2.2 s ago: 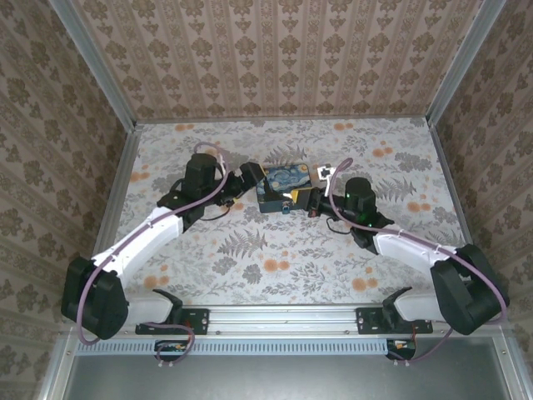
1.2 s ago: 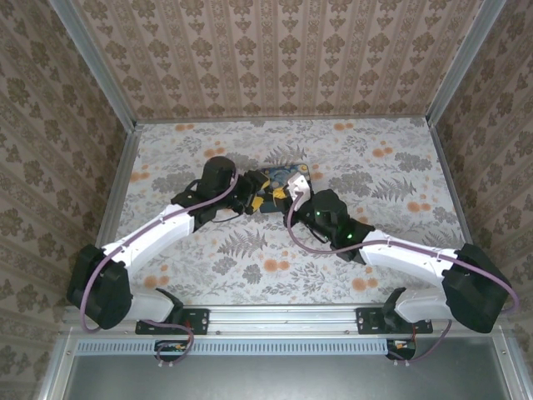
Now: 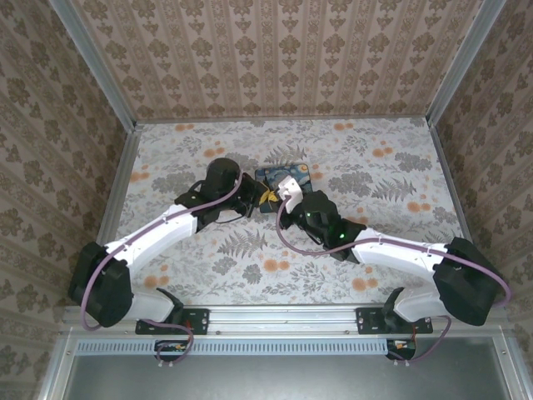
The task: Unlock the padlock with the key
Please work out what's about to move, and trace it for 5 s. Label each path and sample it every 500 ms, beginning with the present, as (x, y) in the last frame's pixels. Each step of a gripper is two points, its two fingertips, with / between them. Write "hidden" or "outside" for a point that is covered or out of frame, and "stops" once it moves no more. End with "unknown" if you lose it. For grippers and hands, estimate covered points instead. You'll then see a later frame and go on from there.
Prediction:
robot's left gripper: (268, 192)/(268, 192) (268, 190)/(268, 190) (254, 182)/(254, 182) (248, 169)/(248, 169) (245, 172)/(245, 172) (246, 172)/(246, 172) (246, 172)/(246, 172) (245, 175)/(246, 174) (236, 185)/(248, 173) (255, 203)/(272, 194) (272, 224)/(294, 225)
robot's right gripper: (270, 195)/(271, 195) (275, 193)/(287, 185) (287, 183)/(297, 186) (270, 184)/(272, 194) (263, 181)/(262, 190) (253, 180)/(253, 187) (252, 182)/(252, 185) (255, 184)/(255, 184) (278, 195)/(278, 195) (297, 202)/(297, 202) (312, 187)/(312, 188)

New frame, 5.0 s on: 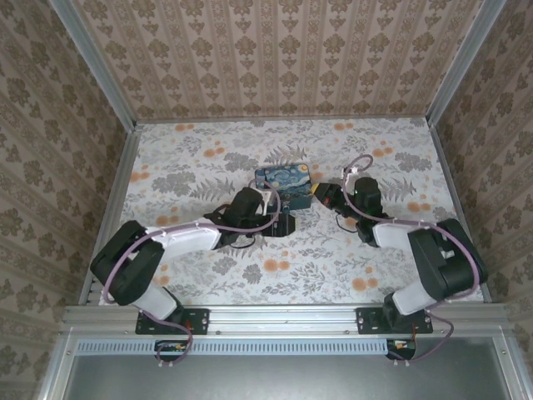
robot's left gripper: (272, 223)/(293, 224) (276, 218)/(298, 224) (281, 212)/(303, 219) (286, 208)/(307, 214) (287, 205)/(307, 207) (287, 206)/(304, 206) (287, 206)/(303, 204) (287, 203)/(296, 201) (287, 203)/(289, 202) (283, 201)/(283, 201) (282, 202)/(283, 202)
robot's right gripper: (312, 187)/(313, 188) (305, 176)/(305, 177) (303, 179)/(303, 180) (302, 179)/(303, 179) (302, 179)/(302, 179) (302, 178)/(302, 179) (301, 178)/(301, 178) (301, 177)/(301, 178) (301, 177)/(301, 178) (302, 182)/(302, 183) (301, 223)/(301, 223)

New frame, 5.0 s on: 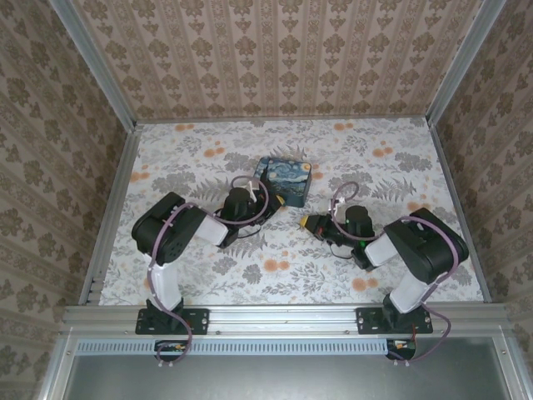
robot's right gripper: (301, 221)/(301, 221) (298, 223)/(299, 223) (300, 219)/(300, 219) (298, 213)/(298, 213) (297, 210)/(298, 210) (297, 208)/(297, 208) (296, 207)/(296, 207) (296, 207)/(297, 207) (296, 208)/(296, 208) (295, 204)/(296, 205) (296, 201)/(296, 201)

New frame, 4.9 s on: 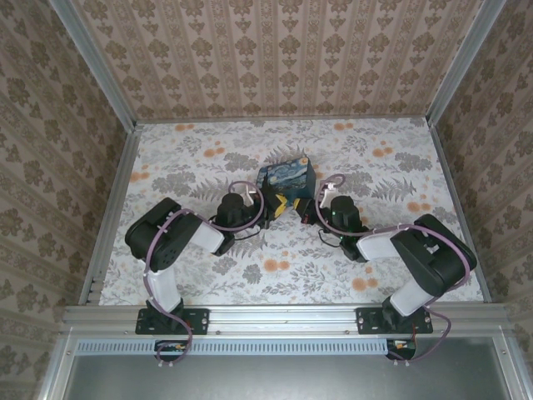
Starry Night tin box: (286, 182) (284, 179) (283, 180) (282, 181) (281, 182) (284, 184) (284, 184) (279, 179) (279, 181) (283, 189) (286, 195)
small metal key: (291, 205) (289, 204) (289, 205) (290, 206) (289, 205) (291, 207) (292, 207) (286, 207) (287, 207) (289, 217) (290, 224)
robot's left gripper: (286, 203)/(286, 202) (285, 201)/(285, 201) (284, 202)/(284, 201) (286, 205)/(286, 204) (286, 204)/(286, 203) (286, 204)/(286, 203) (289, 207)/(289, 207) (284, 205)/(284, 204) (283, 206)/(283, 206) (286, 215)/(287, 214) (283, 218)/(284, 217)
robot's right gripper: (295, 201)/(296, 201) (294, 199)/(294, 199) (294, 200)/(294, 200) (296, 200)/(297, 200) (296, 200)/(296, 200) (295, 202)/(295, 202) (295, 205)/(295, 205) (289, 202)/(289, 202) (286, 201)/(289, 204) (289, 211)/(299, 218) (300, 226)/(311, 226)

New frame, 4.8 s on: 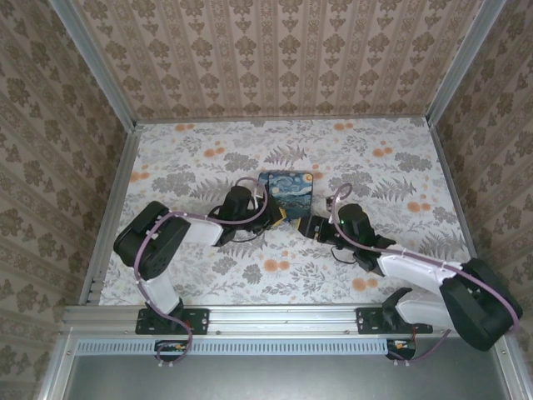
robot's left gripper: (283, 217)/(284, 216) (282, 218)/(283, 218) (283, 218)/(283, 217) (282, 218)/(283, 218) (281, 217)/(281, 217) (279, 219)/(283, 216) (266, 220)/(280, 210) (252, 209)/(271, 197) stops
robot's right gripper: (298, 223)/(309, 225) (297, 236)/(310, 231) (286, 236)/(298, 228) (286, 225)/(294, 221) (286, 223)/(286, 223) (282, 219)/(292, 217) (285, 206)/(294, 208) (290, 213)/(298, 215) (289, 213)/(295, 214) (288, 215)/(293, 216) (286, 216)/(287, 216)

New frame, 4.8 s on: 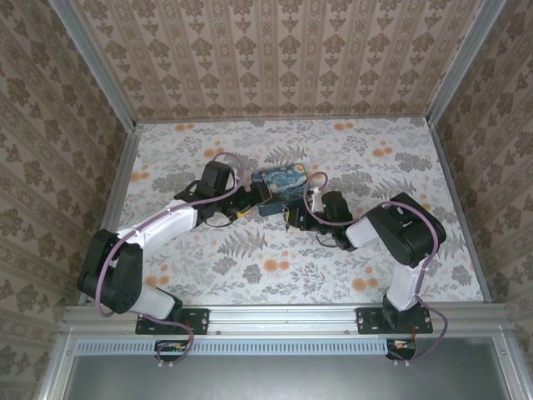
Starry Night tin box: (281, 189) (285, 191) (288, 192) (291, 193) (293, 192) (293, 190) (293, 187) stops
small blue padlock: (287, 214) (291, 215) (295, 216) (297, 217) (301, 213) (303, 209) (308, 204) (318, 199) (297, 217) (290, 241) (291, 243)
small metal key: (287, 227) (288, 226) (288, 225) (290, 224) (295, 222) (297, 218) (302, 212) (313, 208) (295, 227) (288, 252) (288, 253)
robot's left gripper: (250, 209)/(269, 197) (247, 208)/(267, 197) (247, 199)/(274, 200) (255, 199)/(282, 204) (258, 198)/(285, 204) (263, 196)/(289, 202) (264, 194)/(290, 199) (265, 194)/(291, 199) (260, 196)/(287, 201) (251, 179)/(281, 182) (229, 189)/(260, 189)
robot's right gripper: (286, 216)/(290, 216) (288, 216)/(289, 216) (297, 217)/(297, 217) (299, 217)/(299, 217) (303, 215)/(304, 215) (306, 208)/(306, 208) (308, 202)/(308, 202) (320, 201)/(321, 201) (307, 216)/(307, 216) (288, 246)/(289, 246) (292, 228)/(306, 237)

